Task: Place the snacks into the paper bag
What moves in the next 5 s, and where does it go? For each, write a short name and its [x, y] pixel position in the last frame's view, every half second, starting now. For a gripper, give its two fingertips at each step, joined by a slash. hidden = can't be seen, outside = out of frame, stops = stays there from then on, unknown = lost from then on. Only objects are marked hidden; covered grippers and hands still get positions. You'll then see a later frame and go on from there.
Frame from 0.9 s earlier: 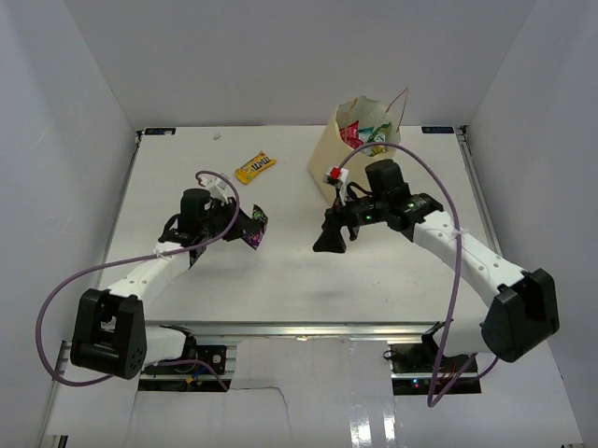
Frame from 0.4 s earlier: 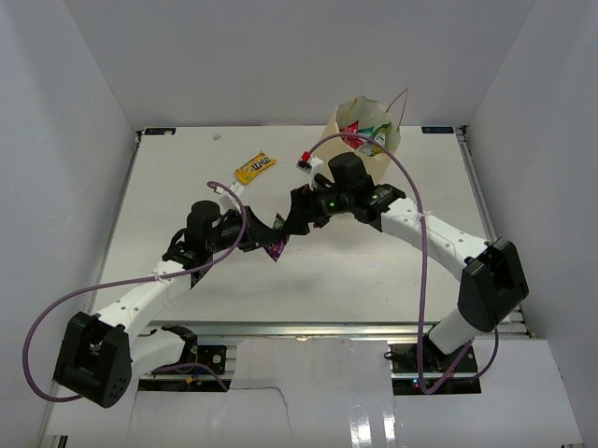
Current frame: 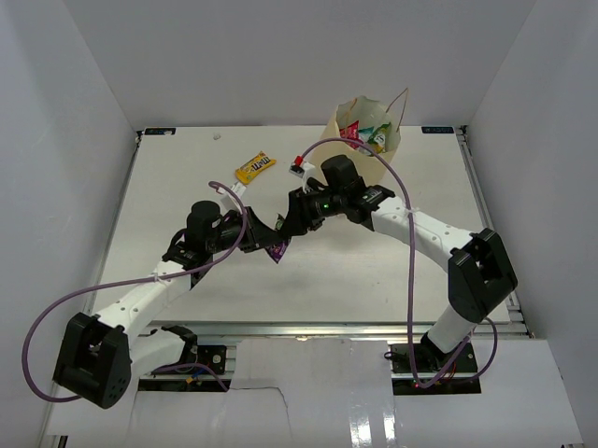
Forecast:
purple snack packet: [278, 240] [283, 238] [296, 201] [391, 76] hidden hidden hidden hidden hidden hidden hidden
yellow M&M's packet: [255, 167] [255, 167] [255, 167] [255, 167] [255, 167] [255, 167] [255, 166] [256, 165] [276, 202] [281, 224] [285, 236]
robot's left gripper: [282, 237]/[283, 237] [277, 237]/[287, 236] [276, 234]/[288, 238] [251, 208]/[273, 207] [243, 202]/[264, 195] [243, 178]/[264, 172] [241, 170]/[262, 174] [247, 170]/[250, 170] [268, 209]/[270, 209] [285, 244]/[286, 245] [286, 247]/[287, 247]
robot's right gripper: [279, 233]/[285, 229] [283, 230]/[284, 228] [297, 200]/[297, 197] [407, 60]/[412, 57] [367, 111]/[370, 109] [368, 122]/[392, 100] [374, 186]/[390, 158] [370, 205]/[382, 178] [324, 252]/[327, 225] [285, 242]/[298, 226] [284, 245]/[288, 228]

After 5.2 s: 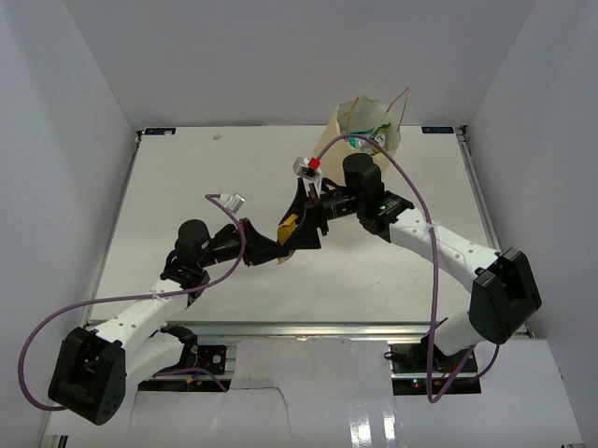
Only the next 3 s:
yellow M&M's packet: [287, 239] [288, 246] [290, 235] [331, 152] [377, 90] [357, 141] [356, 142]
robot's left gripper: [287, 249]/[288, 250] [287, 250]/[288, 251] [284, 244]/[288, 248] [270, 236]/[278, 246] [249, 236]/[263, 243] [247, 237]/[263, 242] [235, 231]/[257, 234]
robot's right gripper: [281, 246]/[278, 226] [279, 241]/[277, 232] [280, 222]/[279, 222] [335, 121]/[335, 120] [379, 71]/[379, 71] [348, 120]/[365, 109] [405, 143]/[435, 128]

